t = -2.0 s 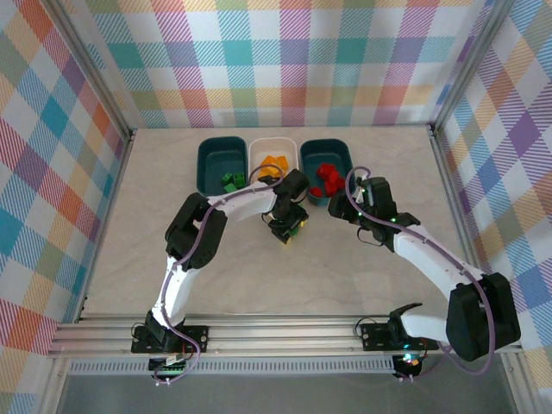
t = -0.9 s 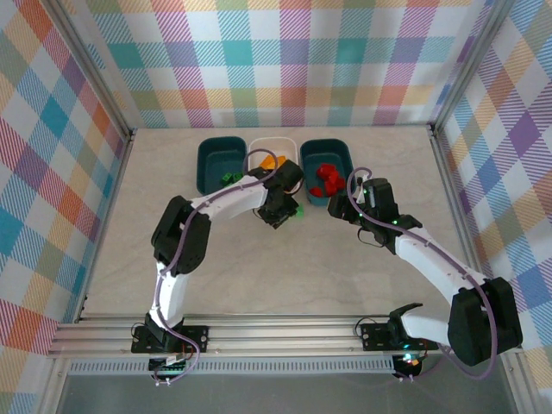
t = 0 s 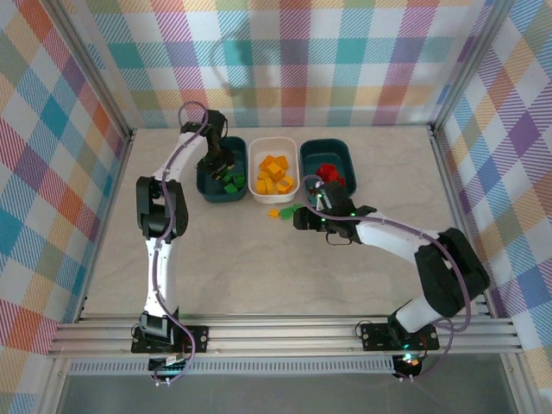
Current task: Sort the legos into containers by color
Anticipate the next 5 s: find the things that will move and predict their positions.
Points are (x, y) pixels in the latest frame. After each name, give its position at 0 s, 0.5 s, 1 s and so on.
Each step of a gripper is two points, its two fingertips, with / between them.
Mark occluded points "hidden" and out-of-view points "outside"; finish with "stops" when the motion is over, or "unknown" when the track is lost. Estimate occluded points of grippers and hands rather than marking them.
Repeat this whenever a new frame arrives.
green lego brick: (223, 173) hidden (216, 156) stops
green lego brick: (298, 210) hidden hidden hidden hidden hidden (226, 187) stops
robot's left gripper: (218, 175)/(228, 168) (211, 181)/(229, 167) (196, 230)/(217, 213) (185, 245)/(209, 225) (181, 264)/(205, 243) (183, 261)/(206, 240) (197, 260)/(218, 239) (199, 257)/(220, 236) (200, 255)/(221, 235) (195, 257)/(215, 234) (197, 260)/(218, 238)
robot's right gripper: (298, 218)/(318, 218) (291, 211)/(309, 212) (295, 209)/(304, 209) (284, 205)/(291, 204) (237, 182)/(243, 180) (231, 175)/(249, 169) (277, 216)/(297, 207) (283, 217)/(299, 210) (286, 217)/(296, 212) (249, 192)/(259, 188) (223, 176)/(239, 170)

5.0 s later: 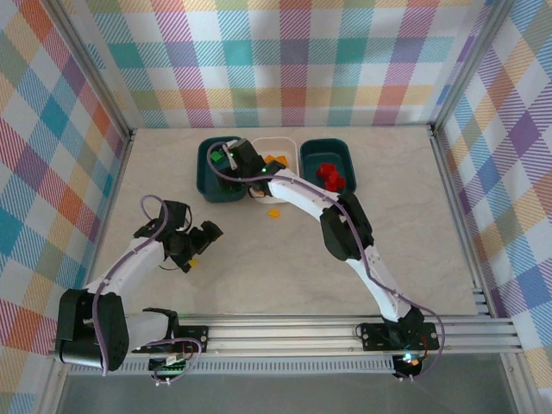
orange lego brick: (273, 213) (273, 213) hidden hidden hidden hidden hidden hidden hidden (272, 168) (272, 168)
robot's left gripper: (197, 259)/(218, 238) (200, 255)/(219, 233) (202, 251)/(221, 229) (202, 250)/(221, 228) (202, 251)/(221, 229) (202, 251)/(221, 230) (203, 250)/(222, 229) (202, 248)/(222, 227) (164, 207)/(187, 187) (161, 203)/(192, 197) (157, 213)/(186, 204)
robot's right gripper: (223, 176)/(239, 169) (263, 192)/(283, 189) (267, 212)/(286, 212) (266, 210)/(280, 209) (261, 214)/(271, 212) (259, 205)/(270, 203) (266, 162)/(277, 162) (267, 165)/(286, 162) (273, 198)/(300, 179) (348, 185)/(381, 179) (362, 208)/(391, 205)

